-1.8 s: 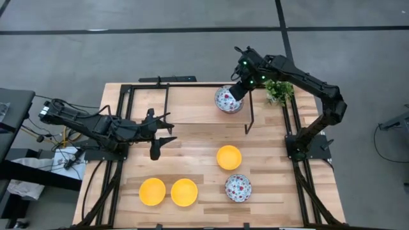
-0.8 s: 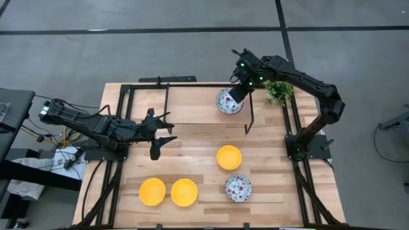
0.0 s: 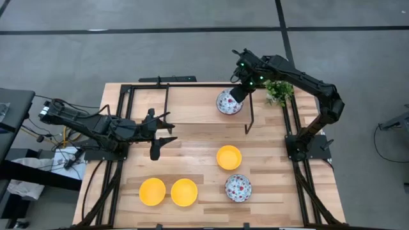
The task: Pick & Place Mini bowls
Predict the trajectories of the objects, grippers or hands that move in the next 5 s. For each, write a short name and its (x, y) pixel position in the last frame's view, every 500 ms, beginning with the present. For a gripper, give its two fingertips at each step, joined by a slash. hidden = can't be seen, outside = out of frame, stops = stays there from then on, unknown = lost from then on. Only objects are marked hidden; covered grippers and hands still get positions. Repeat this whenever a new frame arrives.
robot's left gripper: (176, 127)/(177, 137) (176, 126)/(178, 137) (176, 126)/(178, 137) (176, 126)/(178, 137) (176, 126)/(178, 137) (176, 126)/(178, 137) (176, 126)/(178, 137) (174, 138)/(173, 149) (164, 142)/(162, 153) (158, 140)/(155, 150) (153, 140)/(150, 150)
robot's right gripper: (237, 95)/(238, 94) (238, 94)/(239, 92) (240, 96)/(240, 96) (243, 100)/(243, 100) (242, 101)/(242, 101) (243, 101)/(243, 101) (257, 123)/(257, 123) (255, 159)/(255, 159) (252, 173)/(252, 173) (252, 168)/(252, 168) (250, 164)/(250, 164)

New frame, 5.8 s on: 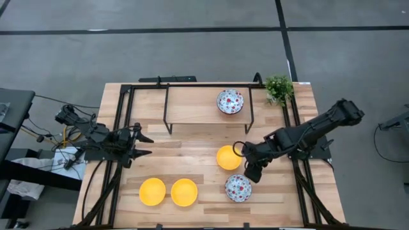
robot's right gripper: (249, 172)/(251, 168) (250, 180)/(252, 175) (247, 180)/(250, 175) (245, 182)/(248, 178) (246, 181)/(247, 179) (245, 181)/(246, 179) (243, 181)/(245, 179) (242, 183)/(244, 179) (245, 180)/(245, 180) (249, 186)/(249, 186) (244, 185)/(244, 185)

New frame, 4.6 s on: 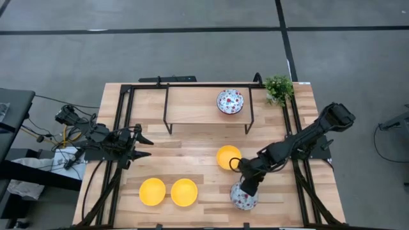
floral patterned bowl: (244, 195) (240, 187) (235, 160) (238, 126) (234, 113) (231, 100) (229, 92) (229, 94) (229, 95) (231, 95) (238, 101)
robot's right gripper: (248, 187)/(248, 187) (243, 182)/(243, 182) (238, 152)/(238, 152) (242, 116)/(242, 116) (240, 97)/(240, 97) (235, 86)/(235, 86) (235, 87)/(235, 87) (234, 89)/(234, 89) (234, 90)/(234, 90) (236, 89)/(236, 89) (245, 96)/(245, 96)

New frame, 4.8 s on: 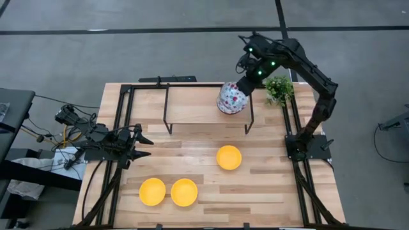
floral patterned bowl: (234, 96) (242, 104) (236, 101) (233, 99) stops
robot's right gripper: (239, 89)/(239, 89) (248, 98)/(248, 98) (242, 95)/(242, 95) (238, 94)/(238, 94) (237, 93)/(237, 93) (236, 93)/(237, 93) (237, 93)/(237, 92) (235, 93)/(235, 92) (236, 95)/(237, 94) (237, 96)/(239, 94) (236, 90)/(237, 88)

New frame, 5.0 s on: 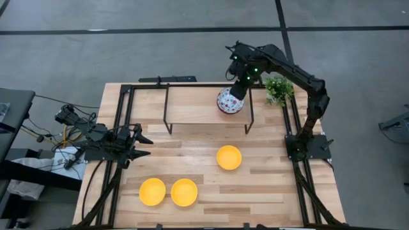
robot's right gripper: (236, 90)/(237, 88) (233, 88)/(233, 87) (231, 90)/(231, 90) (226, 95)/(226, 95) (221, 105)/(221, 105) (221, 107)/(221, 107) (222, 97)/(222, 97) (228, 130)/(228, 130) (234, 156)/(234, 156) (247, 164)/(247, 164) (251, 152)/(251, 152)

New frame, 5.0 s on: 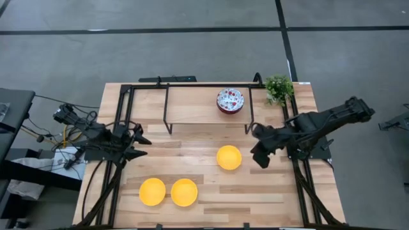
yellow bowl: (229, 157) (229, 157) (229, 157) (229, 157) (229, 157) (230, 158) (221, 159) (211, 157) (204, 151) (200, 144) (196, 132)
robot's left gripper: (153, 144)/(148, 153) (157, 142)/(154, 151) (159, 142)/(157, 151) (161, 143)/(158, 152) (161, 143)/(158, 152) (161, 143)/(158, 152) (161, 143)/(158, 152) (160, 142)/(157, 151) (158, 139)/(154, 148) (159, 134)/(157, 143) (162, 131)/(161, 138)
robot's right gripper: (251, 152)/(251, 152) (250, 155)/(252, 154) (243, 157)/(248, 157) (239, 157)/(244, 157) (237, 158)/(241, 158) (240, 158)/(240, 158) (232, 161)/(232, 161) (218, 149)/(218, 149) (213, 145)/(213, 145) (207, 141)/(207, 141) (204, 126)/(204, 126)

